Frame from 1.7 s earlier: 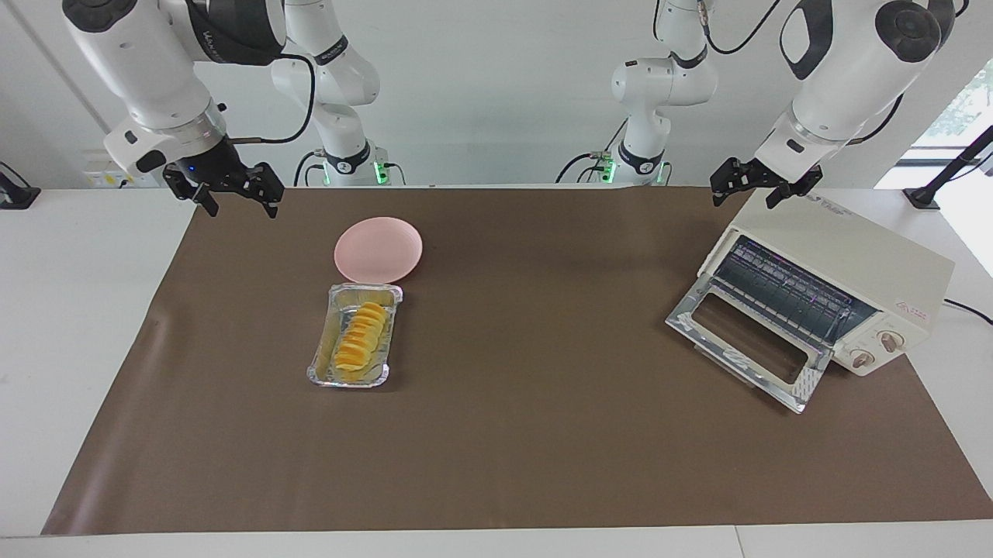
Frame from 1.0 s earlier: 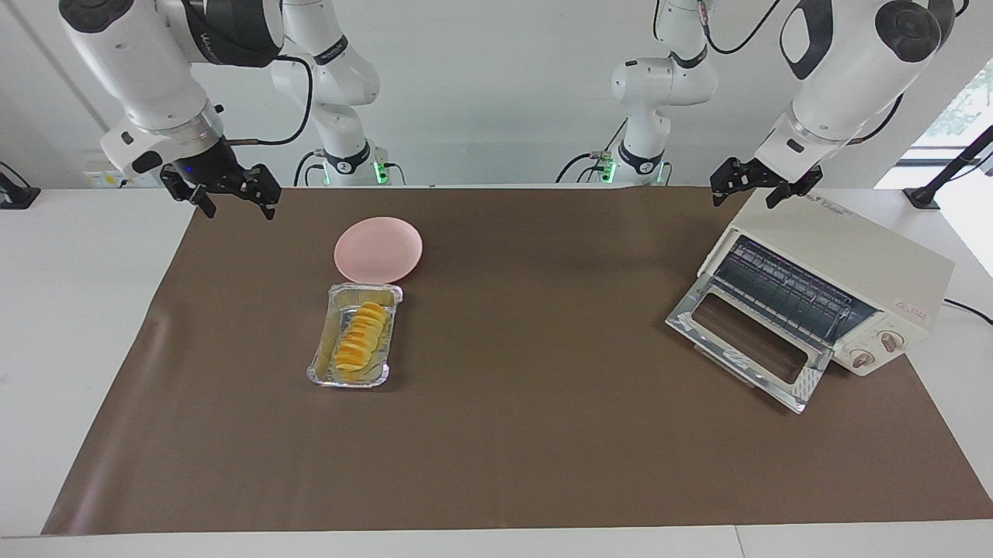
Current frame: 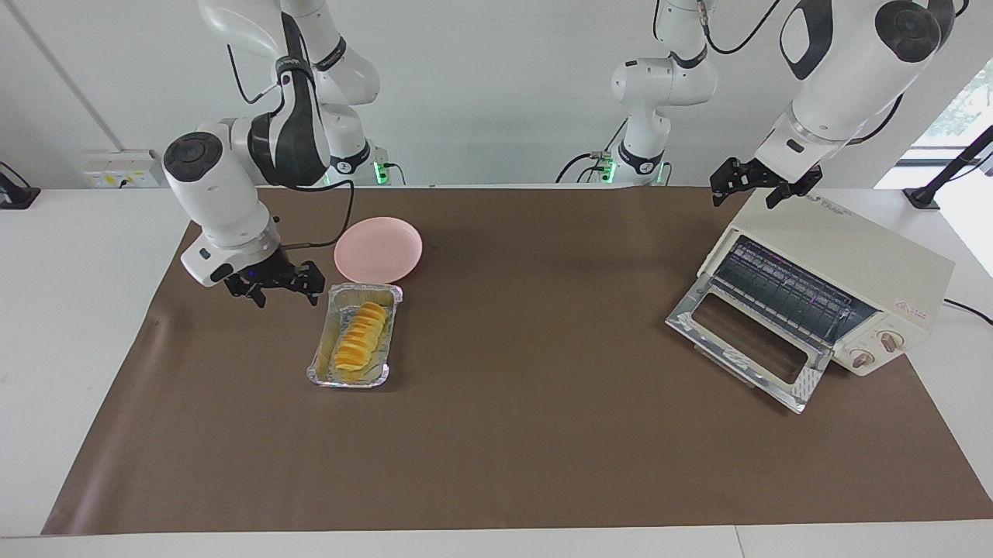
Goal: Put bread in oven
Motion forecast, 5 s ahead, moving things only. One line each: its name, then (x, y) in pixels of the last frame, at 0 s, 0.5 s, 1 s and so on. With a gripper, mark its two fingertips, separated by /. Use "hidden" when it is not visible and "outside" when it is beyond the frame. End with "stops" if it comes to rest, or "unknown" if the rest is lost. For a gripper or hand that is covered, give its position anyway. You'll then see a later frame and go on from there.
foil tray with bread: (357, 335) (357, 335) (357, 335) (363, 338) (369, 341) (443, 329) (504, 333) (515, 340) stops
robot's right gripper: (264, 303)/(313, 302) (285, 319)/(330, 316) (301, 318)/(340, 316) (320, 320)/(330, 319) (340, 324)/(340, 324) (405, 315)/(406, 315) (478, 314)/(479, 314) (485, 322)/(489, 321) (438, 318)/(473, 317) (318, 265)/(370, 262) (244, 225)/(298, 227)

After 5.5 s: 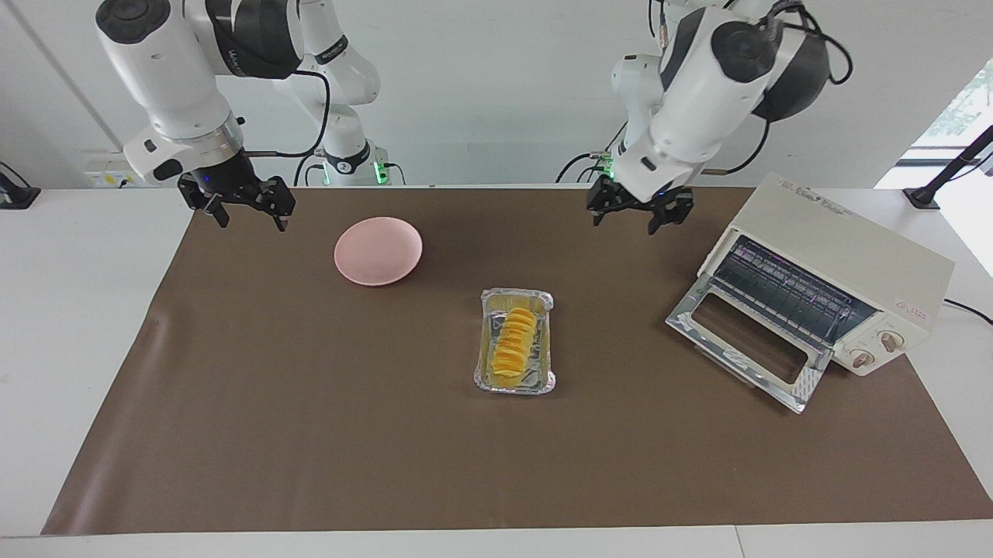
foil tray with bread: (515, 341) (515, 341) (515, 341) (515, 341) (515, 341) (519, 337) (582, 330) (682, 327) (741, 318) (763, 309) (777, 302)
robot's left gripper: (596, 223)/(646, 231) (490, 295)/(538, 297) (455, 320)/(500, 319) (459, 327)/(492, 325) (466, 332)/(490, 331) (478, 332)/(479, 331) (542, 322)/(543, 321) (659, 344)/(659, 343) (706, 337)/(706, 336) (729, 325)/(730, 325) (748, 316)/(748, 316)

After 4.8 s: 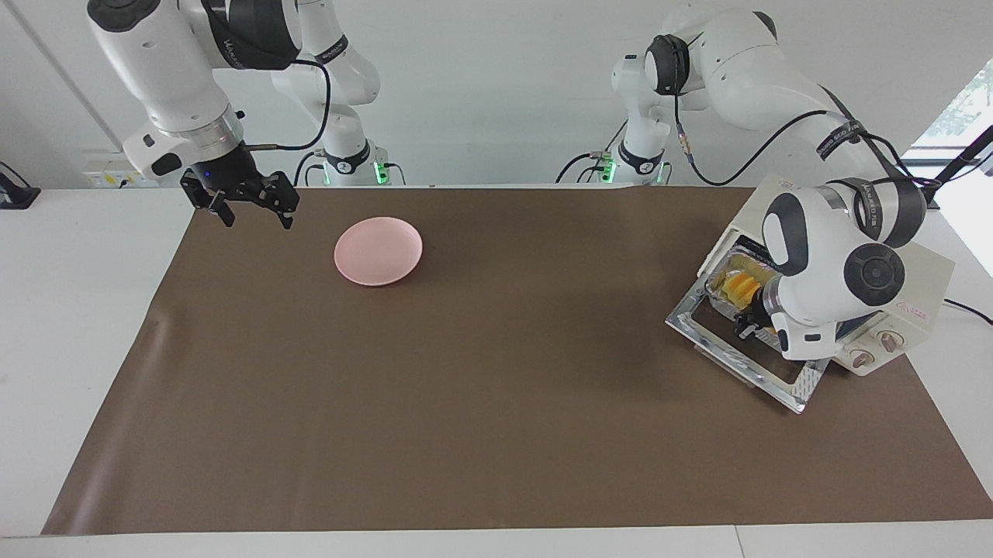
foil tray with bread: (773, 304) (782, 299) stops
robot's left gripper: (741, 319)/(741, 319) (752, 313)/(752, 313) (760, 307)/(760, 306) (763, 310)/(764, 310) (767, 309)/(767, 308) (761, 316)/(775, 300) (760, 330)/(796, 302) (766, 301)/(812, 284) (767, 224)/(818, 217) (750, 178)/(800, 178) (742, 181)/(794, 183)

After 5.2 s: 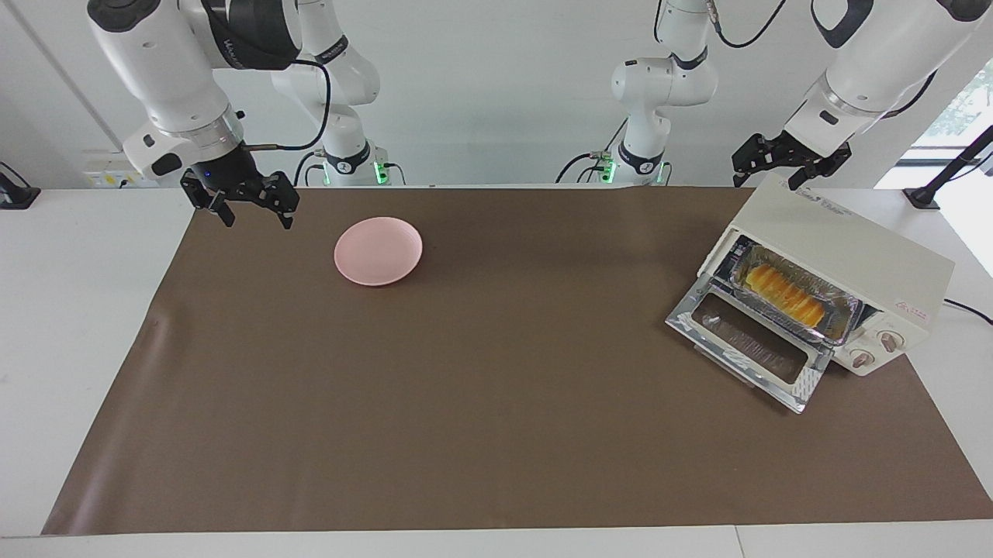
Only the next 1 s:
robot's left gripper: (740, 182)/(792, 185) (739, 195)/(790, 198) (729, 209)/(781, 213)

